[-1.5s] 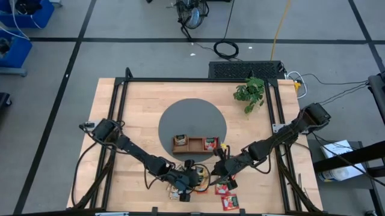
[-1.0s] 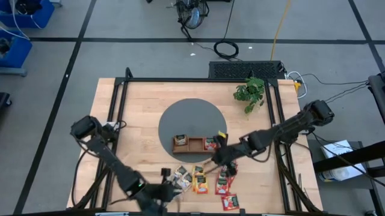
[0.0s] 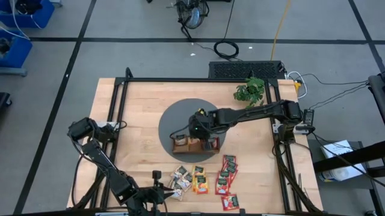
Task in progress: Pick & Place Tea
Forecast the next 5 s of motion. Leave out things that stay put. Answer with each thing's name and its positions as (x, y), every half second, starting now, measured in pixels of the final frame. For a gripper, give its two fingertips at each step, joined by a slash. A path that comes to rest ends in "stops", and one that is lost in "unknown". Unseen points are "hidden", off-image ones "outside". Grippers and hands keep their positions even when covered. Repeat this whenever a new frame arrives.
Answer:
robot's right gripper: (196, 135)/(196, 135) (200, 132)/(200, 132) (198, 138)/(198, 138) (197, 139)/(197, 136) (196, 133)/(196, 127) (193, 141)/(191, 135) (193, 142)/(191, 136) (193, 139)/(191, 133) (194, 139)/(193, 136) (194, 135)/(194, 135) (196, 133)/(196, 133)

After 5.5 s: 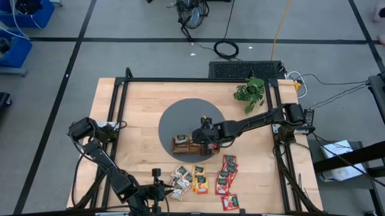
robot's left gripper: (175, 187)/(175, 190) (175, 187)/(175, 190) (175, 187)/(175, 190) (175, 187)/(175, 190) (179, 183)/(179, 186) (207, 194)/(207, 194) (221, 202)/(221, 202) (221, 198)/(221, 198) (219, 188)/(219, 189) (221, 181)/(221, 182) (224, 182)/(224, 183)
robot's right gripper: (197, 136)/(197, 136) (197, 136)/(197, 135) (197, 137)/(197, 130) (209, 140)/(209, 134) (235, 169)/(235, 169) (241, 173)/(241, 173) (241, 179)/(241, 179) (237, 182)/(237, 180) (235, 180)/(234, 176) stops

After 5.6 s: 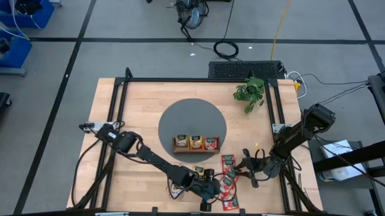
red tea packet: (226, 185) (227, 186) (228, 186) (229, 186) (232, 185) (233, 183) (233, 182) (233, 180) (233, 179) (233, 180) (232, 186)
robot's left gripper: (220, 194)/(220, 194) (220, 188)/(220, 189) (221, 184)/(221, 184) (223, 190)/(223, 191) (227, 187)/(227, 187) (226, 184)/(226, 184) (227, 181)/(227, 181) (228, 180)/(228, 180) (228, 180)/(228, 181) (228, 180)/(228, 181) (216, 192)/(216, 193)
robot's right gripper: (234, 175)/(233, 170) (233, 173)/(232, 169) (234, 175)/(233, 171) (242, 185)/(242, 185) (245, 185)/(245, 184) (244, 185)/(244, 181) (242, 184)/(242, 180) (237, 187)/(238, 183) (235, 182)/(236, 179) (236, 182)/(236, 182) (236, 189)/(236, 189)

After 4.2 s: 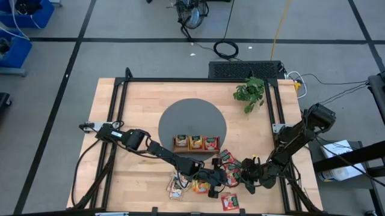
red tea packet: (233, 178) (233, 181) (230, 182) (223, 159) (213, 147) (211, 144) stops
robot's left gripper: (228, 180)/(228, 181) (229, 184)/(229, 184) (209, 191)/(209, 192) (191, 171)/(191, 172) (187, 168)/(187, 169) (186, 168)/(187, 169) (186, 168)/(186, 169) (186, 168)/(186, 169) (186, 168)/(186, 169) (186, 171)/(186, 172) (198, 190)/(198, 191)
robot's right gripper: (235, 181)/(235, 180) (236, 184)/(236, 184) (235, 182)/(235, 182) (226, 153)/(226, 153) (218, 140)/(218, 140) (216, 139)/(216, 139) (214, 139)/(214, 139) (214, 141)/(214, 141) (213, 142)/(213, 140) (211, 136)/(211, 132) (212, 166)/(210, 162)

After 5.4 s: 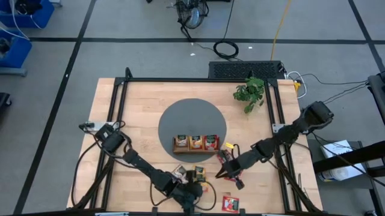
yellow tea packet: (202, 184) (201, 183) (201, 181) (204, 178) (205, 177) (206, 175) (206, 174) (204, 170) (204, 167) (206, 172) (208, 172)
robot's left gripper: (203, 193)/(203, 194) (201, 191)/(201, 192) (198, 186)/(198, 187) (202, 183)/(202, 184) (204, 183)/(204, 183) (204, 180)/(205, 181) (205, 182)/(205, 183) (200, 197)/(200, 198) (190, 188)/(190, 189) (203, 178)/(203, 180) (202, 167)/(205, 179)
robot's right gripper: (214, 178)/(214, 178) (209, 178)/(208, 176) (209, 180)/(208, 175) (210, 176)/(209, 172) (209, 174)/(209, 169) (209, 176)/(209, 171) (208, 172)/(208, 172) (208, 173)/(208, 173) (207, 161)/(207, 161) (211, 170)/(211, 170) (214, 170)/(214, 170)

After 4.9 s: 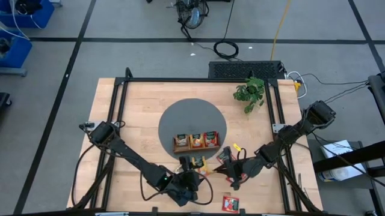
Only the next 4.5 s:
yellow tea packet: (208, 172) (208, 172) (207, 171) (205, 171) (205, 169) (205, 169) (205, 169) (205, 169) (204, 168) (199, 153)
robot's left gripper: (203, 166)/(205, 178) (204, 166)/(206, 177) (206, 172)/(206, 173) (206, 173)/(206, 174) (204, 170)/(204, 170) (205, 169)/(205, 169) (205, 169)/(205, 169) (204, 170)/(204, 170) (197, 176)/(197, 179) (179, 180)/(179, 181)
robot's right gripper: (214, 171)/(214, 171) (213, 171)/(213, 171) (212, 171)/(212, 171) (214, 172)/(214, 168) (215, 175)/(213, 166) (212, 171)/(210, 164) (210, 171)/(210, 170) (210, 172)/(210, 172) (209, 166)/(209, 166) (203, 151)/(203, 151)

